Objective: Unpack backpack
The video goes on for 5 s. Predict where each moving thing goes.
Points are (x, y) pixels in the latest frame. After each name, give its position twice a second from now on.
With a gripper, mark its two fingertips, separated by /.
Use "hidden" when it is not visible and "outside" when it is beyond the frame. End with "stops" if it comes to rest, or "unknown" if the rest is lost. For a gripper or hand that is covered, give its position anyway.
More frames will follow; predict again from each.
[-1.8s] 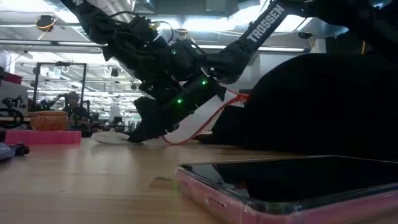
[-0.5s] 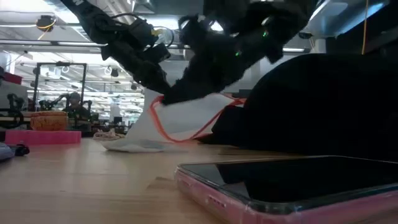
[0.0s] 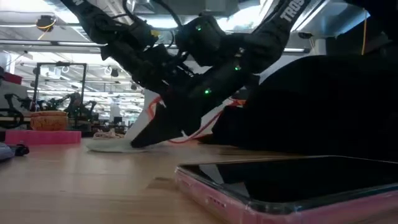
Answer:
white mesh pouch with orange zipper: (182, 117) (182, 117) (182, 117) (182, 117) (182, 117) (182, 117) (181, 117) (176, 115) (170, 113) (172, 112) (186, 108)
flat white cloth item: (119, 146) (121, 145) (122, 144) (134, 140) (147, 137) (161, 103) (180, 88) (201, 106) hidden hidden hidden
left gripper: (174, 98)/(169, 100) (175, 98)/(170, 100) (175, 98)/(170, 100) (175, 98)/(170, 100) (175, 98)/(170, 100) (176, 98)/(171, 99) (176, 98)/(171, 100) (178, 96)/(173, 97) (180, 86)/(174, 88) (181, 83)/(175, 86) (186, 85)/(181, 87)
right gripper: (131, 144)/(135, 147) (108, 109)/(113, 113) (120, 137)/(141, 143) (129, 134)/(143, 139) (139, 132)/(145, 134) (158, 96)/(162, 98) (179, 81)/(183, 82) (192, 99)/(197, 100) (191, 101)/(198, 102) (184, 91)/(191, 93) (173, 43)/(180, 47)

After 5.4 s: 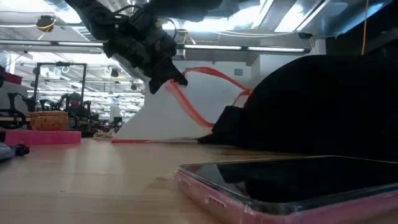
folded blue cloth: (5, 152) (5, 152) hidden hidden hidden hidden hidden (13, 157) (13, 157) hidden hidden
right gripper: (141, 7)/(155, 16) (0, 40)/(0, 50) (0, 157)/(0, 177) (0, 175)/(0, 200) (0, 179)/(0, 199) (0, 135)/(0, 152) (0, 78)/(0, 94) (0, 88)/(0, 106) (4, 167)/(6, 196) (9, 187)/(16, 223) (12, 205)/(19, 223)

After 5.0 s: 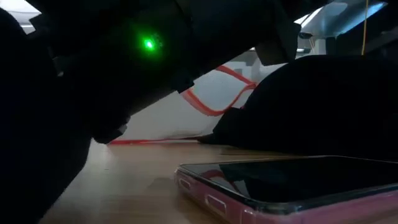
white mesh pouch with orange zipper: (183, 106) (182, 107) (181, 106) (179, 105) (175, 104) (166, 105) (170, 109) (173, 107) (174, 106) stops
folded blue cloth: hidden (101, 45) (194, 30) (251, 22) hidden hidden hidden hidden hidden hidden hidden
left gripper: (190, 81)/(185, 83) (189, 82)/(184, 83) (189, 80)/(184, 82) (189, 78)/(184, 80) (189, 74)/(183, 76) (187, 70)/(181, 72) (186, 82)/(180, 83) (188, 73)/(182, 76) (189, 68)/(183, 72) stops
right gripper: (12, 205)/(19, 223) (87, 34)/(101, 40) (186, 23)/(197, 28) (237, 35)/(245, 39) (214, 84)/(221, 87) (192, 101)/(205, 106) (190, 37)/(198, 38) (71, 30)/(74, 33) (0, 44)/(0, 49) (0, 90)/(0, 99) (0, 131)/(0, 142)

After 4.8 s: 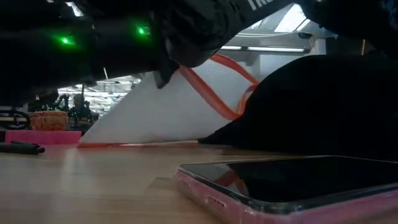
white mesh pouch with orange zipper: (173, 105) (173, 103) (173, 103) (173, 103) (173, 103) (173, 103) (172, 103) (171, 104) (171, 105) (197, 101) (198, 100)
small pink item: hidden hidden hidden hidden (101, 30) (217, 49) (215, 62) hidden hidden (213, 128) (214, 127)
right gripper: (0, 118)/(0, 131) (0, 145)/(0, 155) (0, 152)/(0, 158) (11, 126)/(12, 131) (95, 34)/(103, 39) (218, 56)/(224, 59) (214, 80)/(220, 83) (212, 110)/(218, 112) (197, 100)/(213, 103) outside (30, 61)/(39, 70)

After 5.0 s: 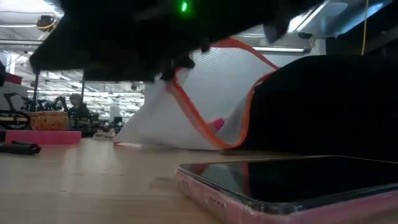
black pen with clip: (17, 149) (17, 149) (17, 149) hidden hidden (25, 102) (103, 90) (181, 78) (241, 71) (228, 86) (215, 101)
right gripper: (30, 61)/(39, 70) (0, 134)/(16, 135) (0, 155)/(32, 151) (0, 150)/(14, 154) (0, 151)/(11, 153) (11, 102)/(19, 106) (99, 84)/(106, 88) (187, 67)/(193, 71) (253, 56)/(258, 60) (231, 72)/(238, 75) (209, 88)/(218, 90)

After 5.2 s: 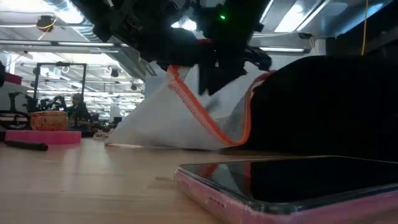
white mesh pouch with orange zipper: (193, 101) (185, 103) (185, 103) (195, 102) (201, 102) stops
black pen with clip: (210, 107) hidden hidden hidden (213, 140) (214, 143) (213, 143) (213, 143) (216, 143) (219, 143) (220, 143)
black marker: (26, 146) (26, 146) (26, 146) (26, 146) (26, 146) (26, 146) hidden hidden hidden (25, 112) (30, 123)
right gripper: (200, 95)/(210, 96) (192, 86)/(216, 87) (177, 12)/(205, 24) (66, 73)/(104, 81) (1, 124)/(51, 128) (6, 150)/(53, 149) (9, 155)/(34, 151) (10, 151)/(22, 150) (13, 134)/(24, 135) (17, 118)/(26, 119) (24, 125)/(32, 127)

